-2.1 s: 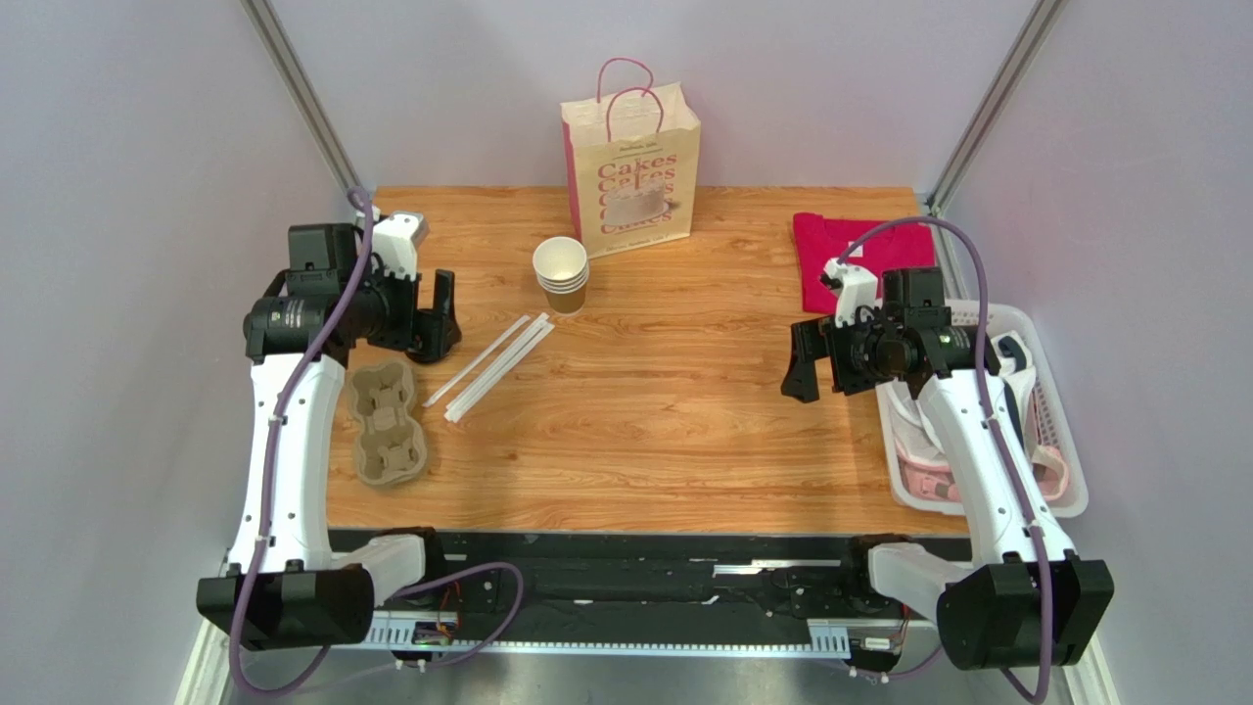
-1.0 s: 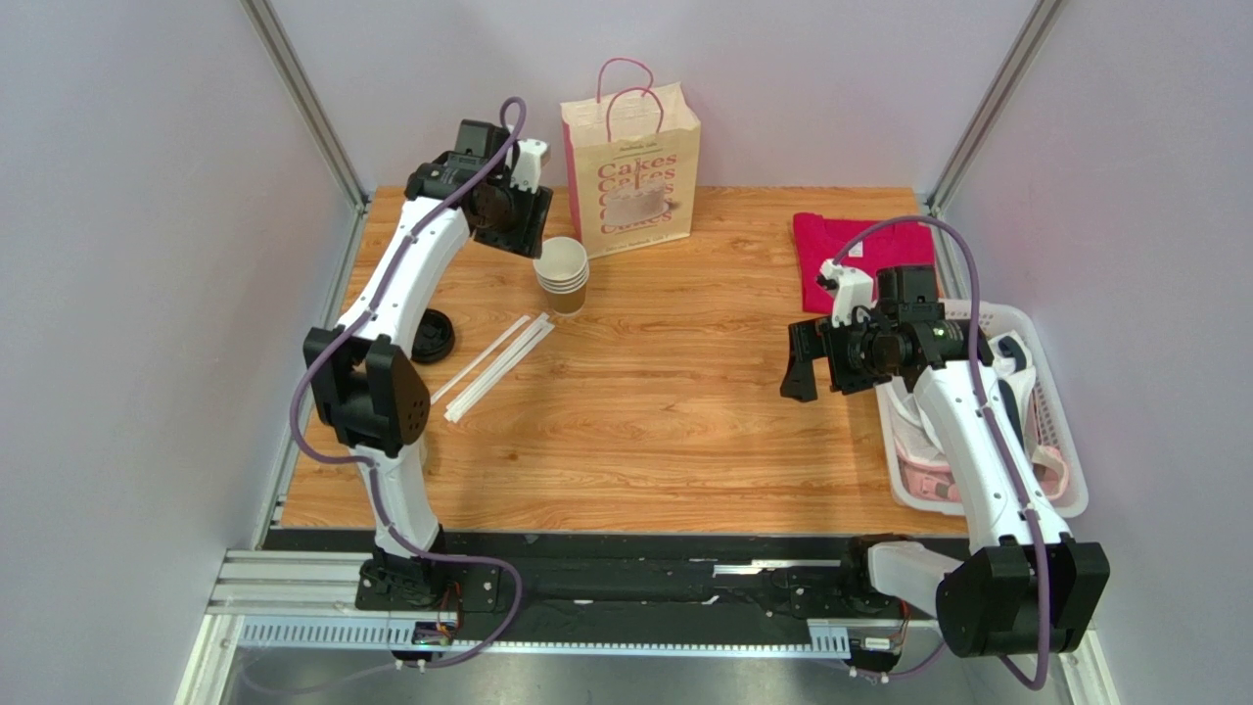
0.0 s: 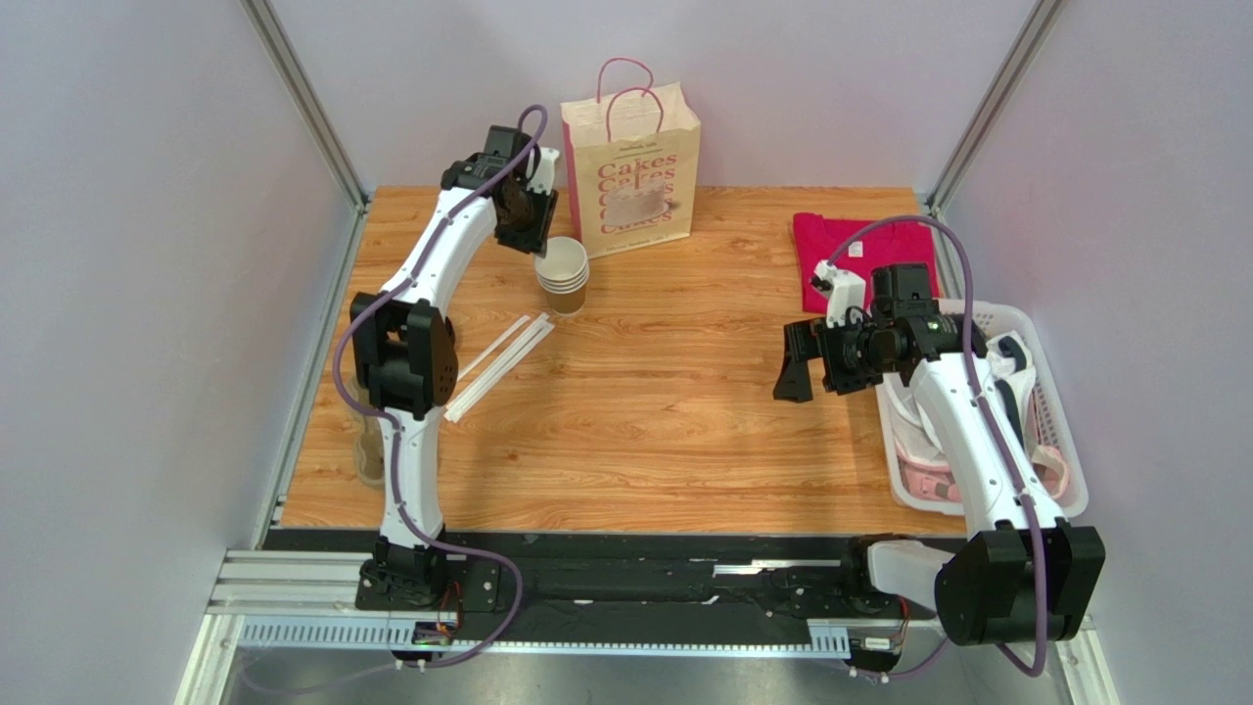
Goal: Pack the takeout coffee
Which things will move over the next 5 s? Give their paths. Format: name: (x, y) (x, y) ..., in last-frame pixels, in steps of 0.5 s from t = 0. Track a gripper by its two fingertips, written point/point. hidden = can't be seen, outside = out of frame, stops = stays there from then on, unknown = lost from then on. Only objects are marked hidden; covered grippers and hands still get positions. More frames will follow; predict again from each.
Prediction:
stack of brown paper cups: (562, 276) (560, 274) (574, 291) (580, 331) (602, 353) (609, 356) (609, 356) (616, 370) (626, 383) stops
single brown paper cup: (560, 268) (558, 266) (572, 281) (576, 322) (599, 343) (607, 348) (607, 350) (611, 367) (616, 384) stops
robot's left gripper: (532, 250)/(546, 254) (539, 252)/(539, 252) (553, 271)/(553, 271) (554, 314)/(554, 314) (581, 334)/(581, 334) (586, 336)/(586, 336) (585, 341)/(589, 342) (574, 337)/(598, 345) (581, 348)/(605, 355) (585, 385)/(604, 385) (601, 381)/(605, 380)
robot's right gripper: (776, 394)/(822, 383) (775, 395)/(821, 385) (761, 377)/(803, 369) (645, 310)/(669, 307) (626, 327)/(641, 327) (625, 334)/(637, 334) (632, 338)/(632, 338) (628, 344)/(628, 344) (633, 347)/(635, 348) (651, 363)/(652, 363) (657, 371)/(657, 371)

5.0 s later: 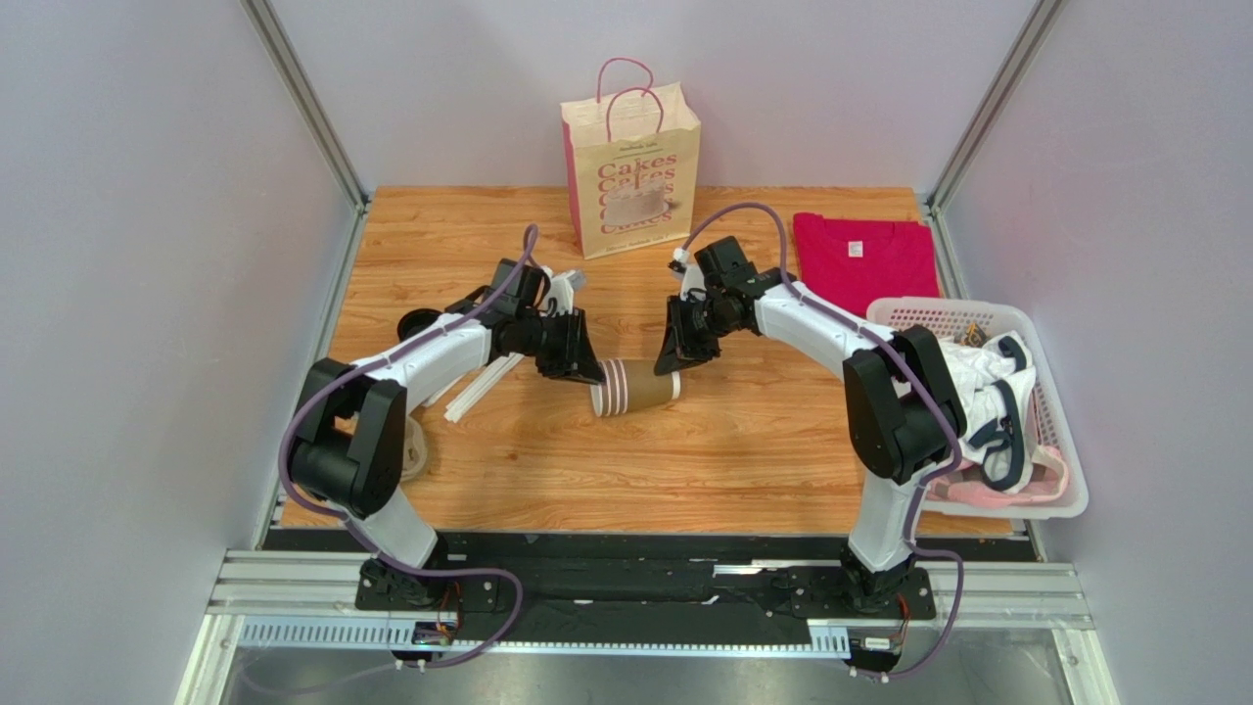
stack of brown paper cups: (634, 388) (623, 371) (611, 378) (609, 376) (612, 365) (605, 363) (598, 362) stops
single brown paper cup: (623, 390) (611, 370) (599, 370) hidden hidden hidden hidden hidden hidden (671, 335) (675, 379)
robot's left gripper: (601, 381)/(606, 380) (597, 369)/(597, 369) (598, 376)/(598, 376) (593, 377)/(593, 377) (598, 367)/(598, 367) (596, 364)/(596, 364) (596, 364)/(596, 364) (595, 341)/(595, 341) (596, 300)/(596, 300) (660, 356)/(660, 356) (668, 406)/(668, 406)
robot's right gripper: (657, 371)/(657, 371) (658, 362)/(662, 363) (645, 334)/(665, 339) (632, 351)/(651, 360) (621, 356)/(639, 370) (616, 354)/(636, 372) (617, 366)/(637, 382) (618, 366)/(638, 381) (620, 357)/(642, 373) (687, 320)/(707, 339) (744, 306)/(768, 323)

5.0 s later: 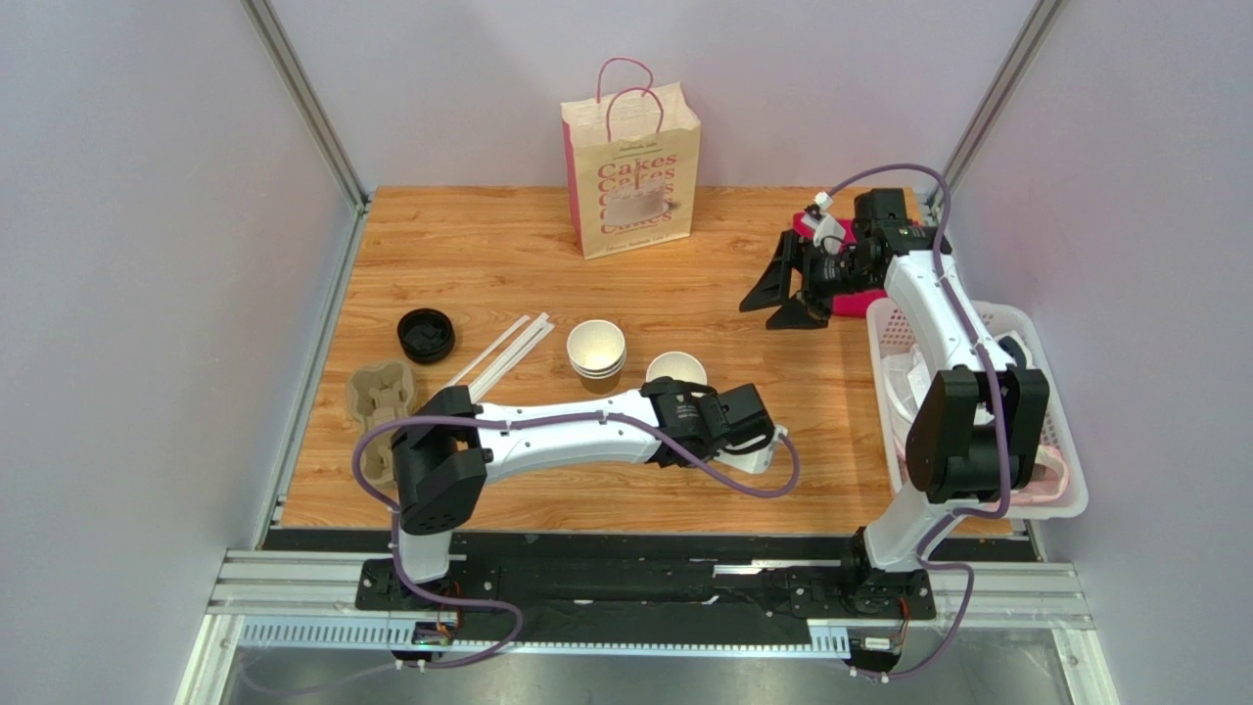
stack of brown paper cups: (597, 354) (597, 354) (597, 354) (597, 354) (597, 354) hidden hidden (464, 244) stops
robot's left gripper: (669, 406)/(669, 406) (663, 409)/(660, 421) (643, 334)/(649, 390) (584, 335)/(587, 382) (602, 361)/(600, 390) (576, 324)/(576, 324) (481, 240)/(481, 240) (483, 258)/(483, 258) (456, 240)/(488, 259) (388, 212)/(432, 247) (402, 303)/(419, 348)
robot's right gripper: (743, 306)/(768, 323) (744, 309)/(769, 326) (744, 309)/(768, 326) (741, 309)/(765, 326) (740, 313)/(762, 331) (739, 316)/(761, 333) (738, 320)/(761, 336) (738, 322)/(760, 337) (738, 322)/(761, 337) (750, 295)/(786, 294) (766, 293)/(811, 267)

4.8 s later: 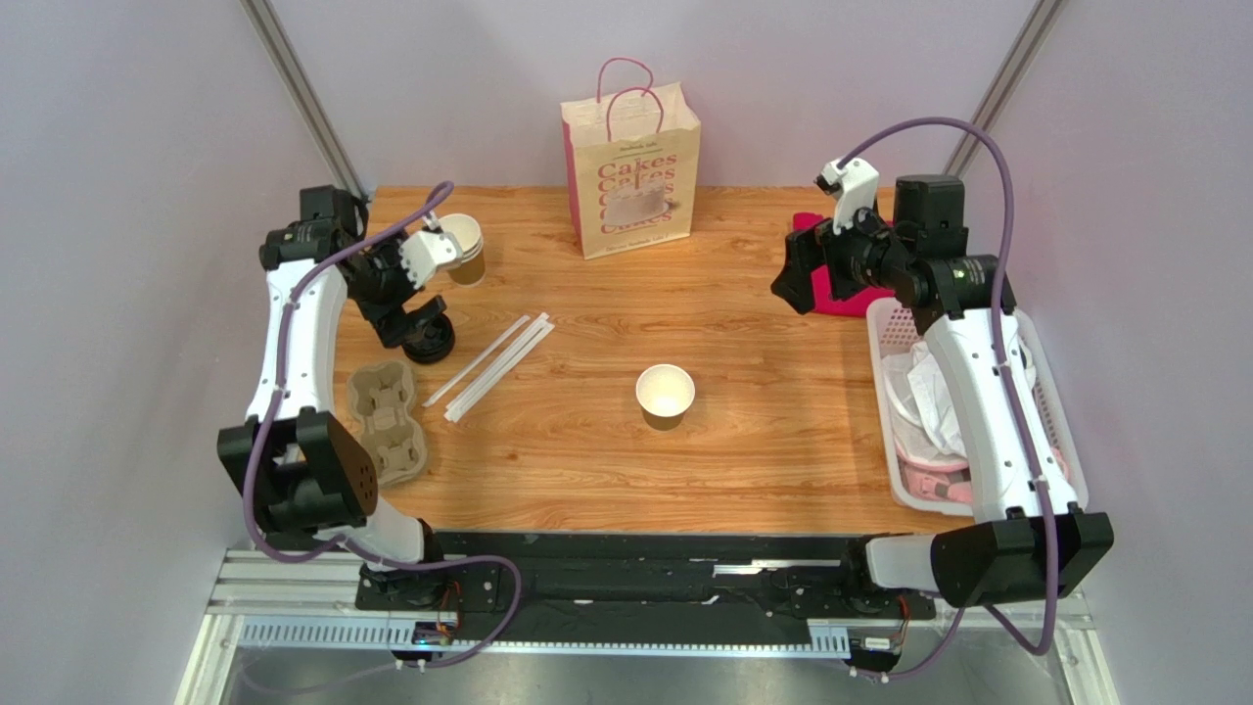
black cup lid: (425, 335) (425, 335) (425, 335) (422, 332) (421, 328) (507, 289) (594, 359) (630, 408) (648, 418) (656, 384) (655, 392)
robot's left gripper: (397, 290)/(421, 336) (413, 313)/(421, 344) (417, 327)/(421, 352) (424, 340)/(425, 347) (423, 340)/(423, 340) (479, 296)/(479, 296) (591, 397)/(591, 397) (620, 437)/(620, 437) (630, 442)/(630, 442) (602, 366)/(601, 401) (628, 364)/(630, 408)
robot's right gripper: (773, 287)/(821, 260) (754, 309)/(795, 289) (751, 311)/(792, 295) (749, 311)/(790, 295) (749, 305)/(789, 290) (750, 307)/(788, 284) (734, 388)/(747, 308) (669, 434)/(653, 373) (648, 423)/(644, 412) (663, 396)/(663, 390) (665, 407)/(666, 402)

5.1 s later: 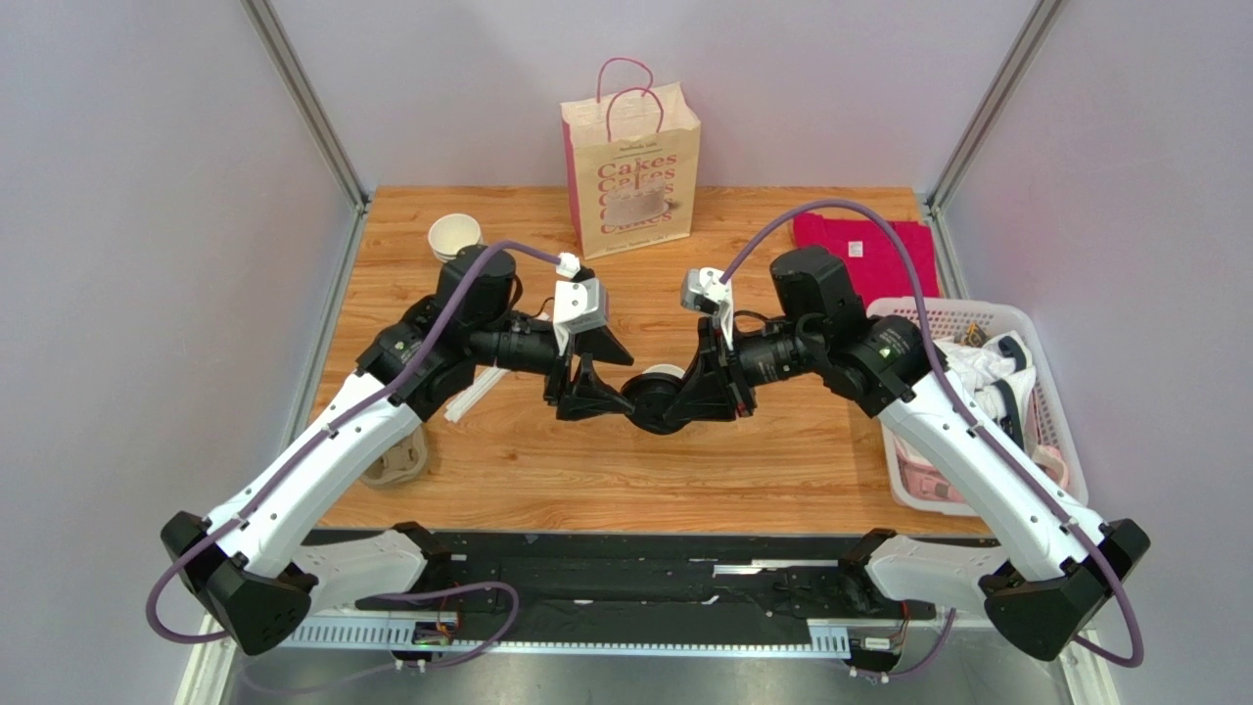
black cup lid: (654, 401) (664, 407) (662, 352) (664, 332) (660, 328) (658, 325) (662, 334) (675, 359) (669, 389) (666, 381) (662, 381)
robot's left gripper: (634, 365)/(635, 409) (660, 412)/(660, 412) (654, 355)/(654, 355) (659, 332)/(659, 332) (656, 328)/(656, 328) (655, 326)/(655, 326) (651, 331)/(656, 328) (561, 337)/(579, 330) (555, 379)/(572, 364) (557, 371)/(575, 353) (559, 370)/(577, 353)
robot's right gripper: (666, 414)/(666, 409) (671, 424)/(681, 382) (699, 343)/(735, 327) (685, 310)/(697, 311) (680, 321)/(689, 322) (682, 324)/(687, 325) (687, 326)/(687, 326) (699, 344)/(699, 344) (686, 360)/(686, 360) stops

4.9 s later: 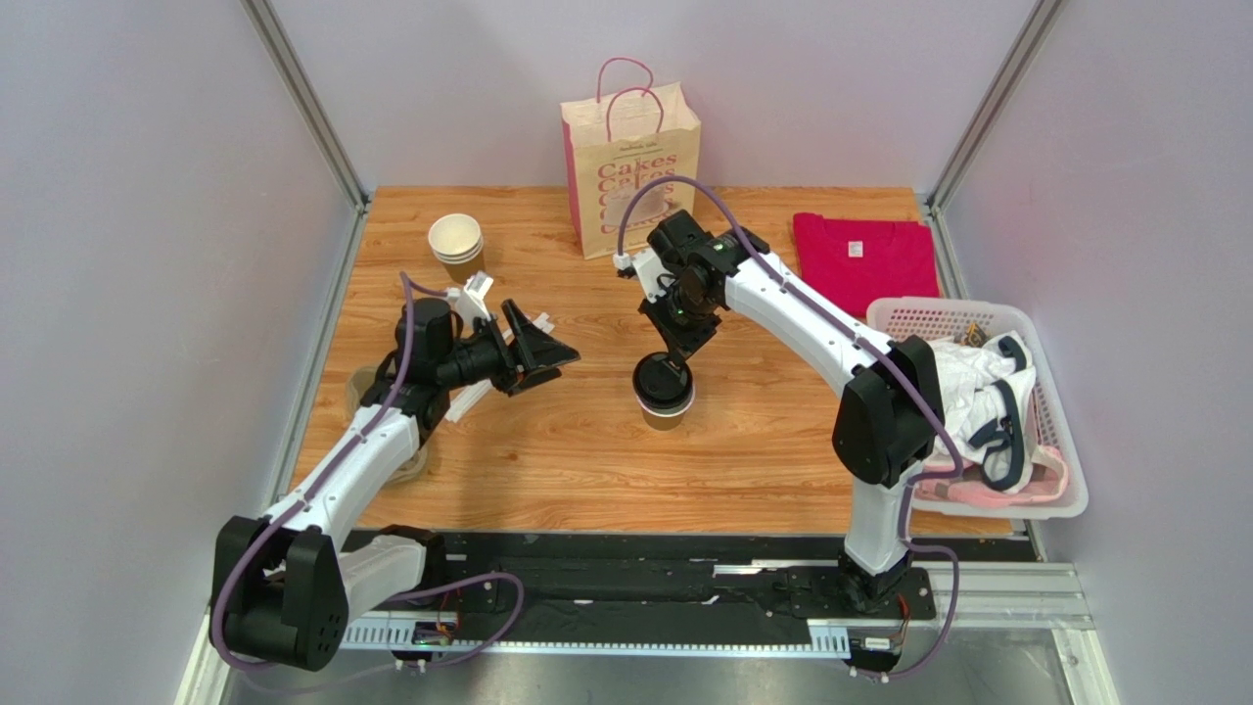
robot's left gripper: (559, 370)/(576, 353) (560, 369)/(578, 353) (562, 370)/(579, 353) (562, 369)/(579, 353) (577, 369)/(595, 358) (642, 378)/(642, 378) (652, 395)/(652, 395) (655, 401)/(655, 401) (655, 400)/(655, 400) (655, 389)/(655, 389) (652, 389)/(652, 389)
robot's right gripper: (678, 362)/(678, 362) (680, 365)/(680, 365) (680, 371)/(680, 371) (676, 376)/(683, 370) (669, 375)/(690, 359) (681, 379)/(682, 378) (669, 400)/(669, 400) (666, 403)/(666, 403) (664, 405)/(664, 405) (663, 404)/(663, 404) (660, 394)/(661, 394)

